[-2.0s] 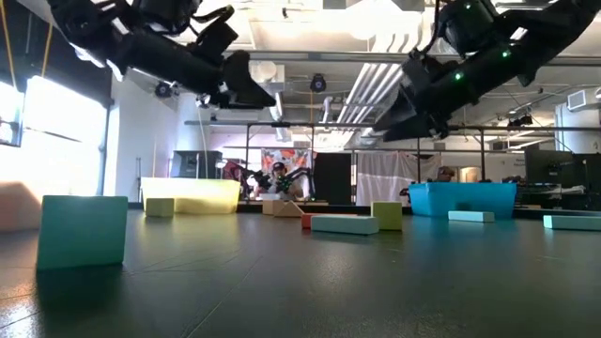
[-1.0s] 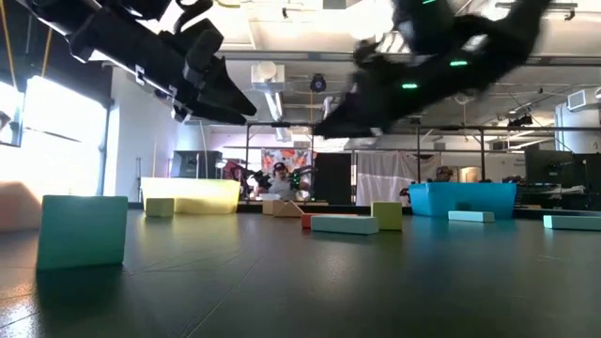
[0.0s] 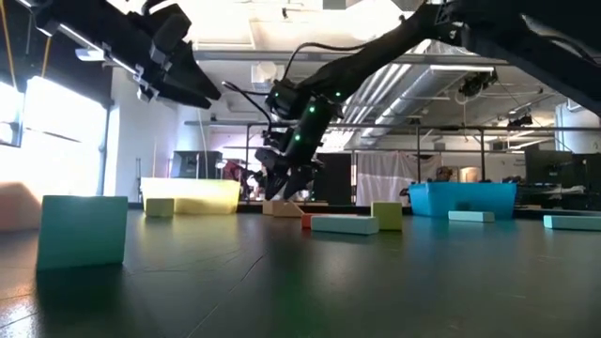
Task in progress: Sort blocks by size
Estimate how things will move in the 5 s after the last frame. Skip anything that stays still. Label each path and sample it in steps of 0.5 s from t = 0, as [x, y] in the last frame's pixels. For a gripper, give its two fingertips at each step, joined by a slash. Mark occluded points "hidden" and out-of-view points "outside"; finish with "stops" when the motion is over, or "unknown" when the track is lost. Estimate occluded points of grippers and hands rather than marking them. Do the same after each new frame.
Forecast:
natural wood block: [272, 207] hidden [285, 207] [295, 206] [303, 207] [312, 207] [311, 207] [307, 207] [305, 207] [307, 207] [338, 198]
right gripper: [285, 199]/[268, 199] [287, 207]/[273, 208] [285, 200]/[281, 198] [292, 201]/[281, 200] [304, 201]/[295, 200] [311, 203]/[306, 201] [314, 204]/[309, 201] [315, 204]/[311, 202] [316, 204]/[312, 202] [316, 213]/[311, 210] [344, 204]/[338, 201]

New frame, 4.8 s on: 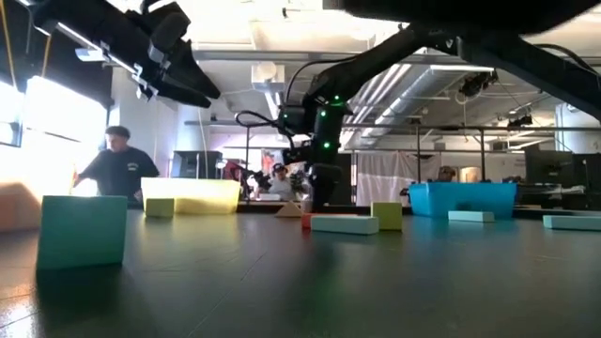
natural wood block: [309, 207] [380, 186] [438, 170] hidden hidden hidden hidden hidden hidden hidden hidden
left gripper: [221, 95]/[210, 105] [218, 97]/[208, 107] [217, 98]/[207, 109] [221, 97]/[212, 107] [226, 96]/[216, 106] [230, 92]/[220, 101] [232, 88]/[223, 97] [232, 86]/[224, 96] [233, 84]/[225, 94] [234, 82]/[226, 93] [242, 69]/[235, 80]
right gripper: [316, 213]/[311, 210] [385, 189]/[380, 187] [440, 167]/[435, 165] [442, 153]/[435, 149] [444, 138]/[436, 132] [461, 114]/[450, 105] outside outside outside outside outside

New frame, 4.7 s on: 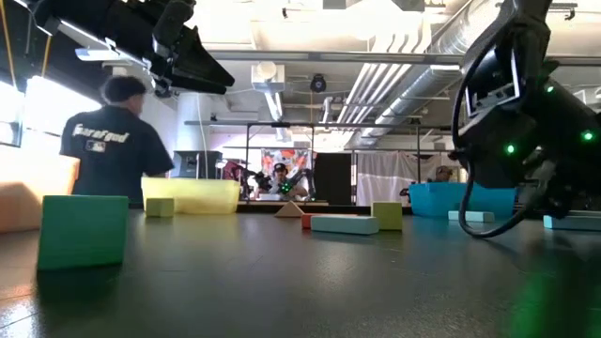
orange triangular block: hidden hidden hidden [307, 23] [279, 12] [271, 30] [271, 51] hidden [275, 54] [271, 54] [245, 72]
left gripper: [235, 82]/[226, 92] [248, 61]/[241, 71] [260, 41]/[256, 51] [273, 21]/[270, 30] [276, 5]/[274, 17] [265, 0]/[265, 14] [264, 0]/[271, 28] [303, 12]/[289, 61] [291, 35]/[289, 77] [287, 39]/[287, 73] [266, 64]/[262, 96]
right gripper: outside outside outside [303, 31]/[301, 7] [278, 21]/[278, 2] [273, 41]/[263, 15] [274, 62]/[264, 37] [269, 66]/[265, 41] [269, 71]/[266, 48] [269, 72]/[267, 45] [283, 56]/[280, 31]

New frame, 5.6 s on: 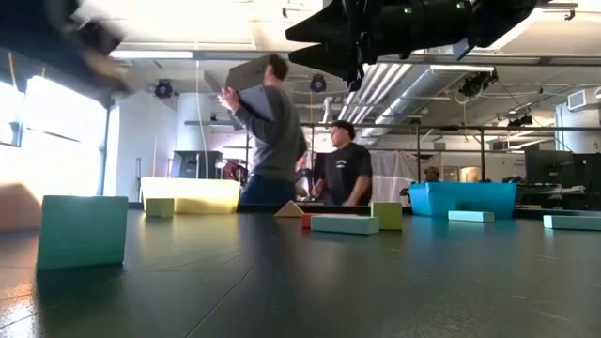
light blue flat block: [345, 224] [345, 224] [345, 224] [345, 224] [345, 224] [345, 224] [345, 224] [345, 224] [345, 224] [340, 225] [332, 225]
yellow-green cube: [386, 216] [386, 216] [386, 216] [386, 216] [386, 216] [386, 216] [386, 216] [386, 216] [386, 216] [381, 216] [372, 215]
left gripper: [125, 64]/[131, 91] outside outside [49, 94]/[68, 115] [150, 34]/[164, 65] [227, 28]/[242, 61] [255, 52]/[267, 80] [273, 58]/[282, 86] [276, 63]/[284, 91] stops
right gripper: [288, 57]/[285, 35] [288, 59]/[285, 38] [290, 62]/[286, 41] [290, 65]/[286, 44] [331, 53]/[330, 30] [391, 52]/[395, 28] [409, 139]/[413, 118] [362, 190]/[357, 183] [365, 209]/[356, 201] [356, 221]/[347, 211] [340, 228]/[331, 217]

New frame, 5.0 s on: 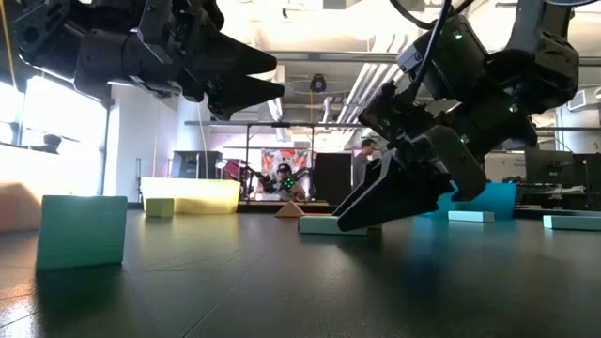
light blue flat block: [332, 225] [334, 225] [349, 131] [425, 117] [421, 142] [370, 114] [302, 91] [247, 85] [239, 80] [235, 82] hidden
left gripper: [277, 63]/[285, 90] [277, 63]/[285, 90] [277, 63]/[285, 90] [277, 65]/[285, 92] [271, 58]/[277, 81] [257, 40]/[257, 54] [246, 37]/[241, 58] [262, 67]/[254, 102] [260, 75]/[256, 104] [252, 90]/[254, 109] [225, 120]/[221, 129]
right gripper: [340, 228]/[331, 217] [347, 232]/[342, 221] [368, 134]/[364, 127] [434, 120]/[429, 115] [428, 143]/[423, 137] [380, 116]/[376, 109] [315, 94]/[313, 86] [263, 93]/[258, 83] [257, 99]/[253, 84] [262, 119]/[263, 98] [285, 139]/[282, 124]

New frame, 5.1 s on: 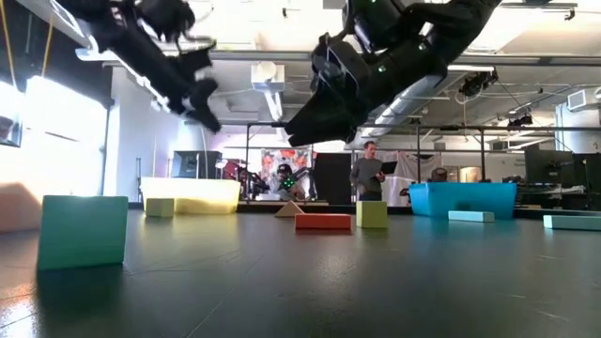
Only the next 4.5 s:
left gripper: [220, 126]/[215, 132] [207, 158]/[200, 162] [203, 177]/[192, 178] [229, 133]/[221, 139] [254, 88]/[251, 100] [252, 84]/[249, 96] [251, 82]/[249, 94] [250, 85]/[248, 96] [250, 99]/[248, 109] [253, 112]/[250, 124]
right gripper: [290, 143]/[285, 129] [290, 142]/[285, 129] [289, 142]/[285, 129] [298, 147]/[293, 137] [307, 152]/[301, 145] [443, 146]/[436, 141] outside outside outside outside

